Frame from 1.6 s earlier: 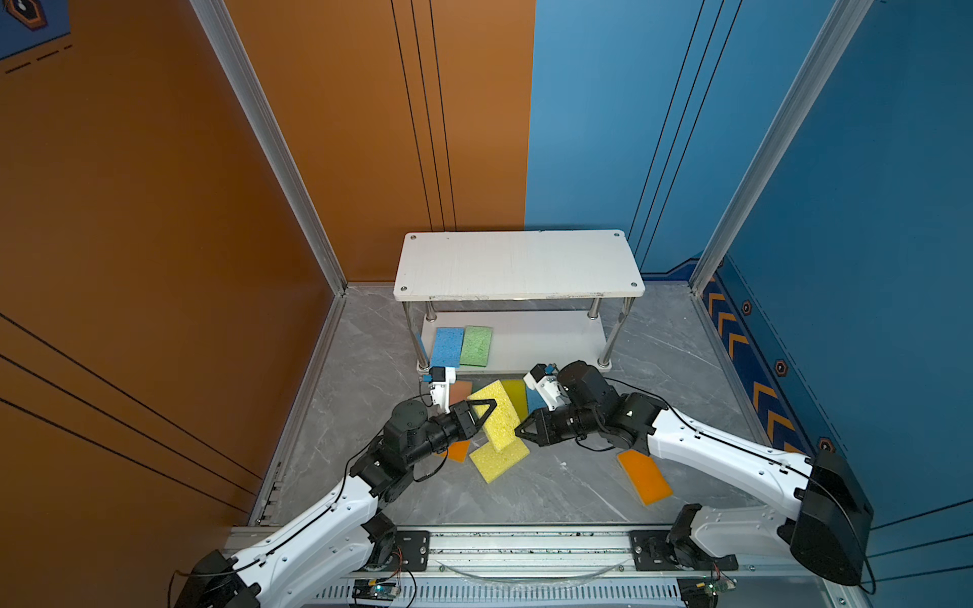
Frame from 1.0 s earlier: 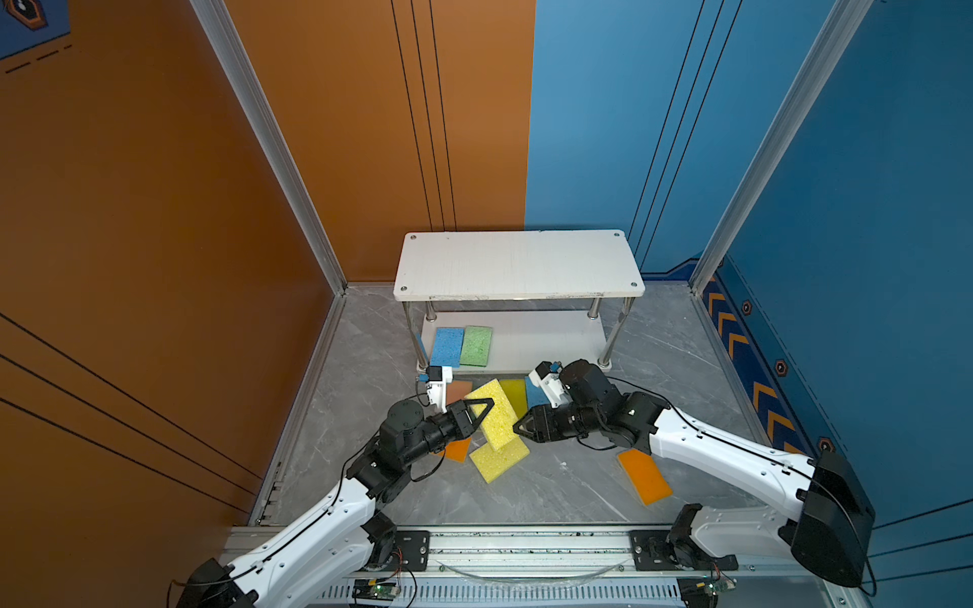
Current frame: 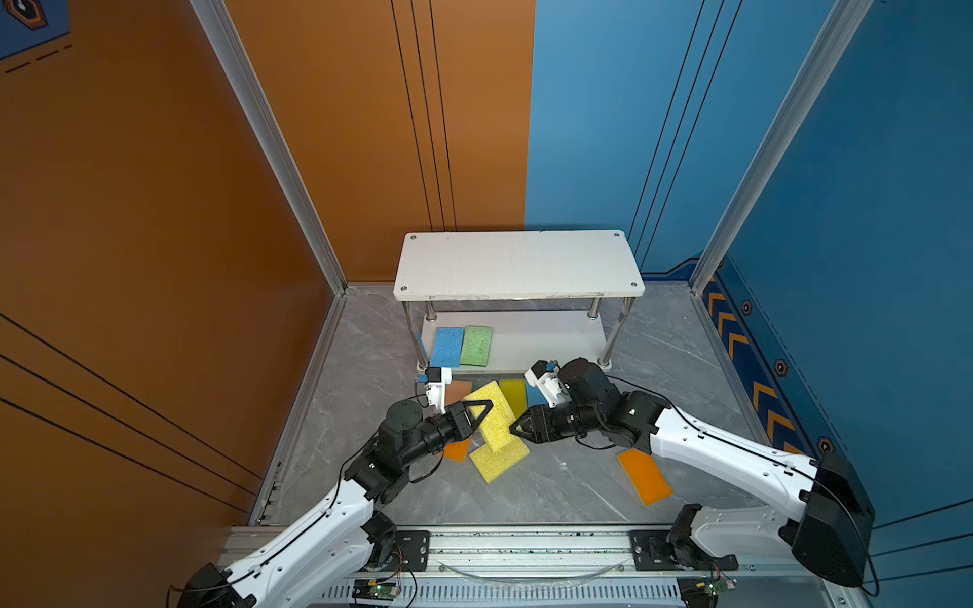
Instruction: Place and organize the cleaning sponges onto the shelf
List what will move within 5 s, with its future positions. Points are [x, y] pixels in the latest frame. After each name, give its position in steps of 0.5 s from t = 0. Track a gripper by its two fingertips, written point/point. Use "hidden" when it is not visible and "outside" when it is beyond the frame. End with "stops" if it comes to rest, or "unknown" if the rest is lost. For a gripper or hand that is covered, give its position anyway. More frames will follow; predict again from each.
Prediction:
yellow sponge: [493, 416] [498, 401] [504, 386] [509, 359] [508, 338] [504, 338] [505, 342] [510, 344] [507, 348] stops
robot's left gripper: [490, 403]/[491, 403] [489, 402]/[489, 402] [470, 407]/[485, 401] [441, 418]/[461, 409] [434, 423]/[454, 411] stops
robot's right gripper: [511, 430]/[522, 428] [513, 428]/[515, 428] [522, 414]/[522, 414] [527, 369]/[527, 370] [517, 352]/[517, 352] [513, 352]/[514, 352] [513, 357]/[513, 357] [519, 360]/[519, 360] [519, 366]/[519, 367] [511, 360]/[511, 360] [514, 363]/[527, 368]

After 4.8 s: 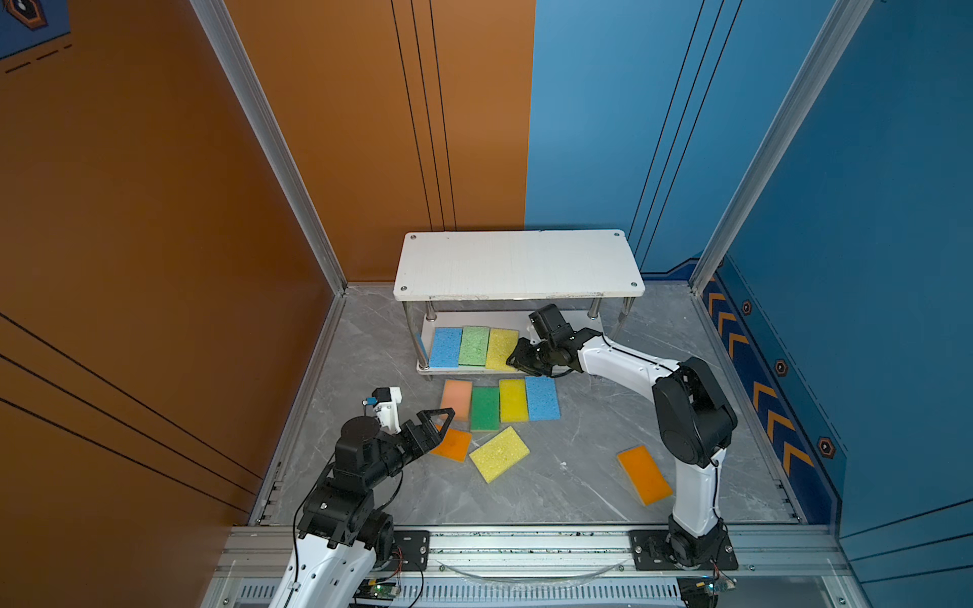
orange sponge: [645, 474] [645, 474] [645, 474] [645, 474] [645, 476] [579, 452] [553, 437] [538, 445] [524, 452] [521, 446] [508, 431]
robot's left gripper: [433, 425]/[452, 412] [434, 426]/[454, 412] [442, 419]/[461, 405] [442, 417]/[460, 404] [440, 419]/[459, 407] [438, 418]/[458, 404] [435, 412]/[453, 397] [460, 415]/[475, 398] [505, 429]/[520, 415] [531, 425]/[533, 423] [511, 393]/[512, 392]
robot's right gripper: [508, 362]/[517, 366] [538, 374]/[562, 379] [593, 439]/[627, 436] [611, 465]/[635, 460] [629, 466]/[629, 466] [564, 449]/[565, 448] [551, 449]/[551, 448] [537, 466]/[537, 465] [528, 466]/[528, 466] [526, 462]/[526, 462] [532, 456]/[524, 408]

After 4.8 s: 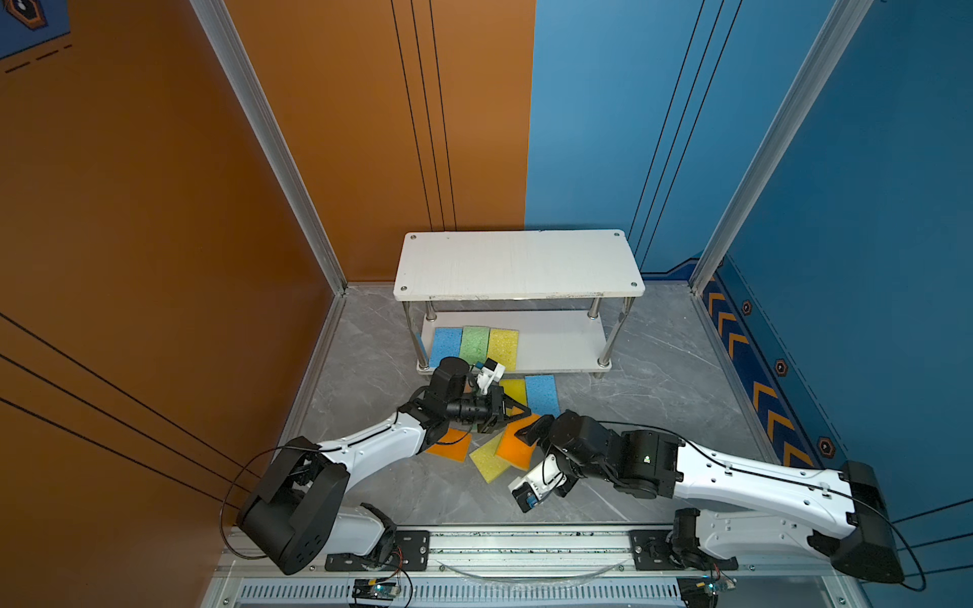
orange sponge: [520, 442] [483, 409] [479, 410] [479, 410] [478, 410] [477, 410] [477, 410] [505, 375] [529, 347] stops
robot's left gripper: [529, 413]/[529, 412] [482, 381]/[483, 380] [474, 383]/[475, 382] [474, 383]/[475, 382] [474, 383]/[475, 382] [474, 383]/[475, 382] [474, 382]/[474, 382] [449, 386]/[463, 373] [431, 405]/[449, 390] [430, 410]/[447, 395] [430, 413]/[447, 397]
robot's right gripper: [536, 469]/[517, 434] [525, 366]/[555, 344] [513, 396]/[530, 399] [497, 417]/[509, 418] [492, 428]/[502, 428] [488, 428]/[496, 428] [492, 428]/[493, 428] [511, 400]/[511, 400] [539, 358]/[539, 358] stops

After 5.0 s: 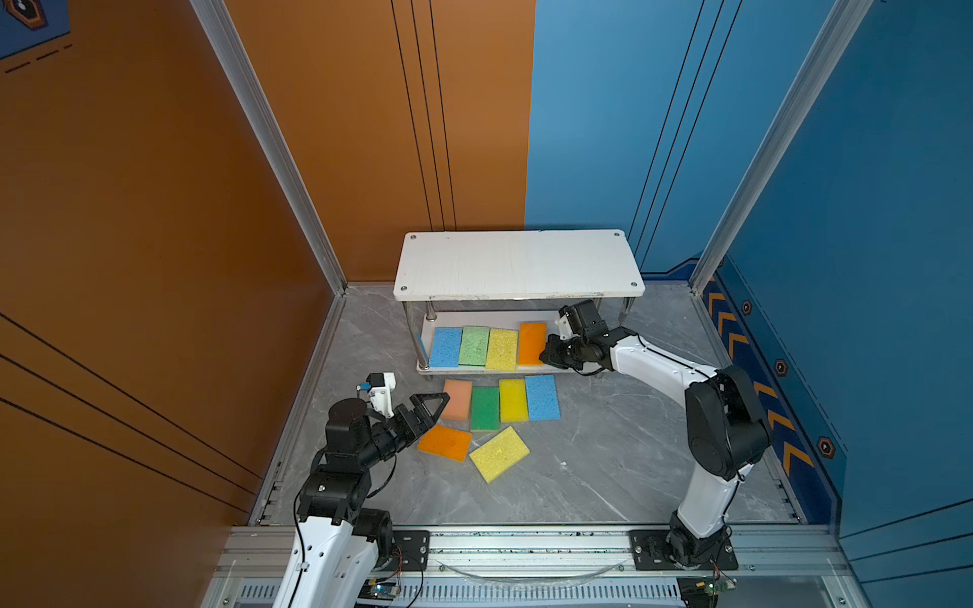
blue sponge: [541, 397] [541, 397] [541, 397] [541, 397] [541, 397] [541, 397] [541, 397] [542, 398] [545, 398] [531, 402] [506, 409]
robot's left gripper: [430, 413]/[447, 397] [429, 413]/[447, 396] [430, 413]/[447, 396] [432, 416]/[450, 399] [454, 424]/[471, 409] [455, 422]/[473, 407] [455, 422]/[473, 407] [455, 421]/[472, 406] [461, 423]/[480, 409] [484, 417]/[503, 406] [495, 400]/[500, 397]
robot's right gripper: [541, 357]/[542, 357] [539, 357]/[539, 357] [534, 353]/[546, 357] [540, 361]/[559, 364] [553, 414]/[572, 415] [551, 415]/[564, 417] [550, 409]/[561, 410] [554, 410]/[557, 411] [565, 408]/[565, 408] [549, 420]/[549, 420] [528, 422]/[528, 422]

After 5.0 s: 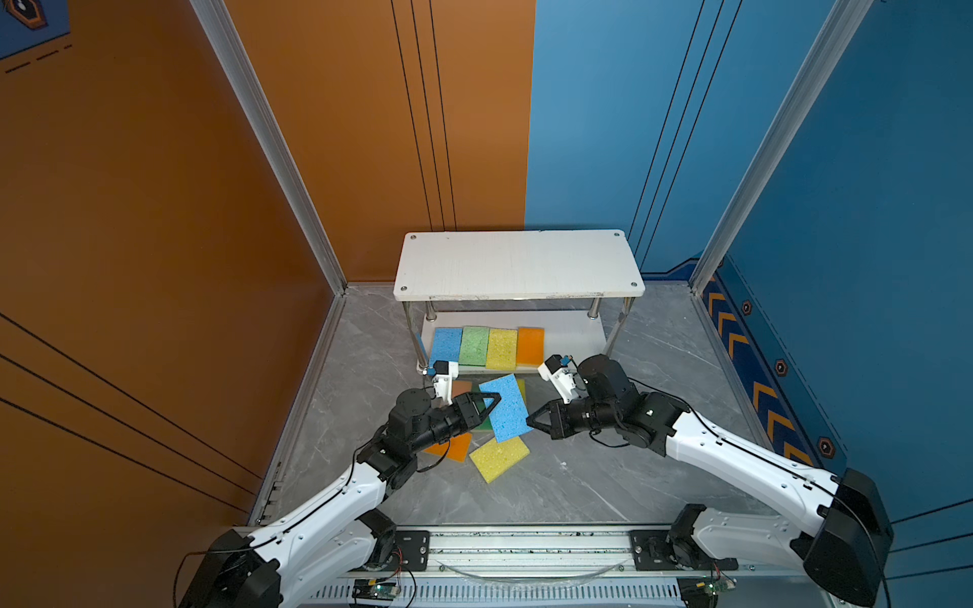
blue sponge: [506, 409] [505, 407] [503, 407] [503, 406] [526, 378] [551, 351] [561, 341] stops
robot's left gripper: [495, 400]/[500, 397] [496, 396]/[496, 396] [496, 396]/[496, 396] [495, 396]/[496, 396] [467, 396]/[479, 387] [443, 403]/[457, 393] stops
robot's right gripper: [528, 422]/[528, 422] [522, 424]/[531, 421] [518, 427]/[527, 424] [522, 426]/[523, 426] [541, 399]/[541, 399] [567, 359]/[567, 359] [576, 356]/[576, 356] [573, 358]/[574, 358] stops

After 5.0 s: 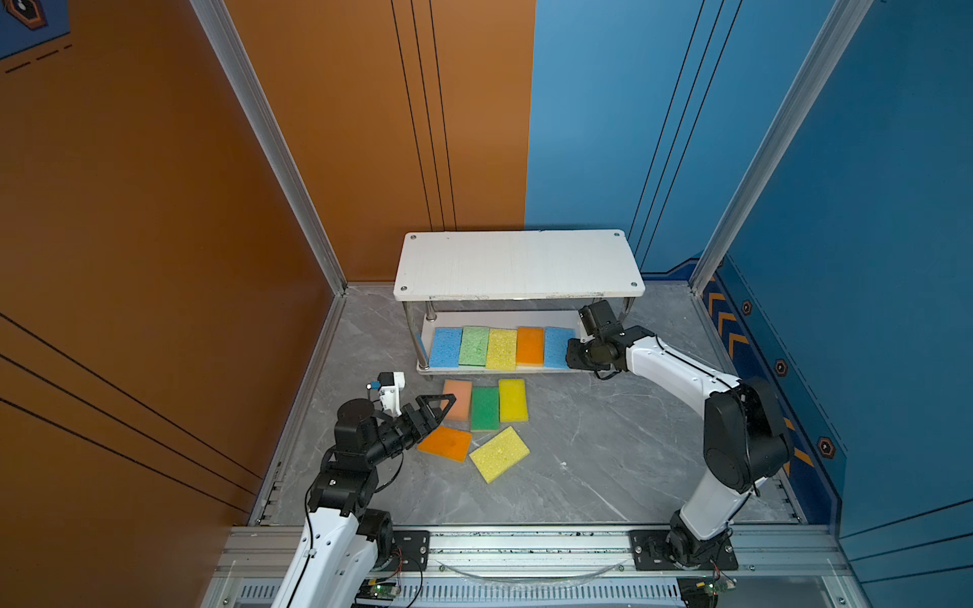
robot's left gripper: [441, 410]/[454, 398] [441, 412]/[454, 398] [432, 427]/[455, 409] [428, 415]/[456, 405] [435, 408]/[459, 400] [448, 405]/[454, 403] [453, 407]/[458, 405] [457, 409]/[463, 406] stops
robot's right gripper: [567, 358]/[578, 359] [559, 352]/[578, 354] [547, 398]/[568, 399] [544, 402]/[565, 403] [548, 400]/[569, 402] [549, 399]/[570, 401] [531, 410]/[551, 409] [484, 420]/[502, 419] [477, 423]/[491, 421] [475, 420]/[487, 418] [481, 413]/[486, 412]

